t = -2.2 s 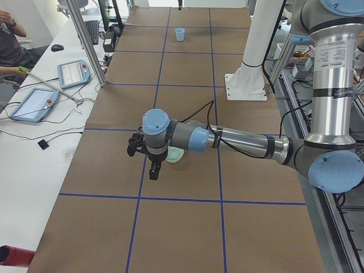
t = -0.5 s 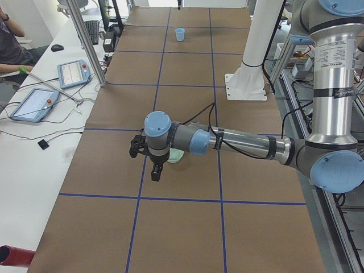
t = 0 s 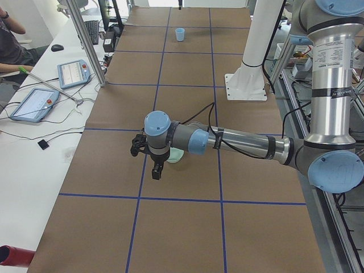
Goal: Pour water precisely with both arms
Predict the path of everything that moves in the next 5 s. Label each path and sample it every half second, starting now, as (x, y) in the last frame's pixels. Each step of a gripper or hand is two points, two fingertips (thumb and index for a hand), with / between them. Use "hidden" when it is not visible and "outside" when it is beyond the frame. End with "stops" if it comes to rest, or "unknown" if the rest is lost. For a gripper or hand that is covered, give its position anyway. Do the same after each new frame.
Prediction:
pale green bowl: (173, 154) (173, 154) (173, 154) (173, 154) (172, 154) (171, 147) (170, 137) (168, 107) (169, 89) (173, 83) (173, 82)
human hand on the right: (1, 10)/(0, 7) (1, 9)/(0, 5) (4, 9)/(3, 6) (32, 31)/(34, 32) (40, 49)/(42, 52) (42, 55)/(43, 57) stops
robot's left gripper: (158, 176)/(164, 159) (162, 171)/(167, 154) (167, 165)/(171, 150) (169, 166)/(174, 152) (172, 168)/(175, 154) (173, 165)/(175, 157) (173, 150)/(173, 149) (166, 112)/(166, 111) (174, 89)/(174, 89) (175, 86)/(175, 85) (176, 86)/(176, 86)

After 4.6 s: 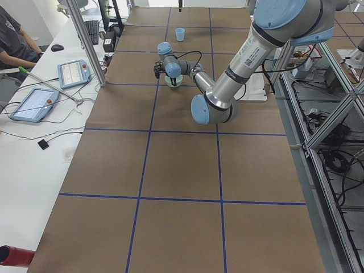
robot's left gripper: (176, 86)/(176, 86) (176, 87)/(176, 86) (176, 87)/(176, 86) (176, 88)/(175, 82) (175, 84)/(173, 77) (175, 93)/(172, 84) (174, 98)/(171, 87) stops
robot's right gripper: (181, 11)/(180, 7) (181, 11)/(180, 7) (181, 11)/(180, 7) (181, 11)/(180, 7) (181, 15)/(178, 11) (186, 23)/(181, 19) (188, 25)/(182, 21) (189, 28)/(183, 24) (188, 31)/(183, 27) (187, 34)/(182, 30) (186, 35)/(181, 31)

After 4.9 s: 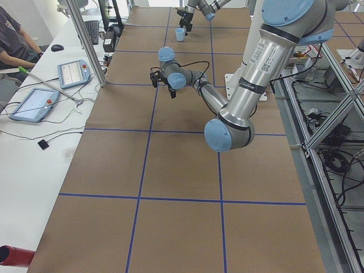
light blue cup: (180, 35) (180, 35) (180, 35) (180, 35) (180, 35) (180, 35) (177, 35) (175, 36) (172, 39) (169, 45) (170, 52)
robot's right gripper: (186, 35)/(181, 31) (184, 36)/(179, 32) (183, 35)/(178, 31) (183, 35)/(178, 31) (183, 35)/(178, 31) (182, 36)/(178, 32) (182, 36)/(178, 32) (180, 36)/(176, 33) (172, 39)/(169, 35) (170, 47)/(166, 44) (175, 59)/(171, 54)

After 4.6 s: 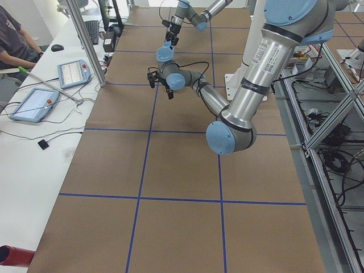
light blue cup: (168, 47) (171, 54) (174, 61) (175, 66) (174, 67) (172, 69) (171, 69) (171, 66) stops
robot's left gripper: (170, 99)/(167, 87) (169, 101)/(166, 89) (167, 112)/(165, 100) (166, 118)/(164, 106) (167, 120)/(165, 107) (167, 121)/(165, 109) stops
robot's right gripper: (171, 50)/(167, 47) (177, 61)/(173, 57) (182, 68)/(177, 61) (179, 73)/(174, 66) (178, 73)/(171, 67) (178, 70)/(171, 65) (177, 69)/(169, 64) (176, 69)/(168, 64) (176, 67)/(168, 63) (176, 67)/(168, 63) (176, 65)/(169, 59)

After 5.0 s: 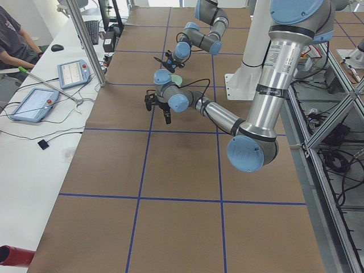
light blue cup: (170, 65) (169, 53) (168, 41) (167, 30) (169, 32) (170, 35) (172, 37) stops
robot's left gripper: (168, 123)/(166, 111) (168, 123)/(166, 110) (168, 121)/(166, 109) (168, 120)/(166, 108) (168, 120)/(166, 108) (168, 120)/(166, 108) (168, 120)/(166, 107) (168, 120)/(166, 107) (168, 120)/(167, 107) (170, 111)/(169, 99) (174, 93)/(173, 83)
robot's right gripper: (176, 65)/(169, 59) (171, 57)/(167, 51) (169, 36)/(167, 32) (168, 30)/(167, 27) (169, 32)/(168, 29) (171, 37)/(170, 33) (171, 39)/(171, 35) (172, 41)/(171, 35) (174, 37)/(173, 32) (173, 26)/(172, 22) (172, 18)/(172, 15)

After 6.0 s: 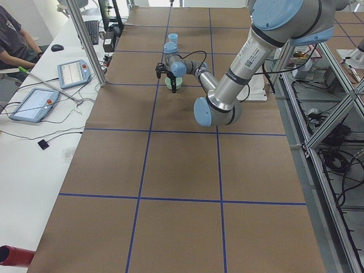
pale green bowl: (173, 82) (170, 82) (167, 81) (168, 110) (170, 145) (172, 153) (173, 158) stops
robot's left gripper: (175, 93)/(174, 85) (177, 90)/(177, 90) (169, 86)/(169, 85) (169, 117)/(169, 117) (168, 154)/(168, 154) (168, 167)/(168, 166) (171, 167)/(172, 165) (168, 168)/(172, 157) (156, 158)/(160, 142) (151, 178)/(156, 159) (155, 190)/(158, 169)

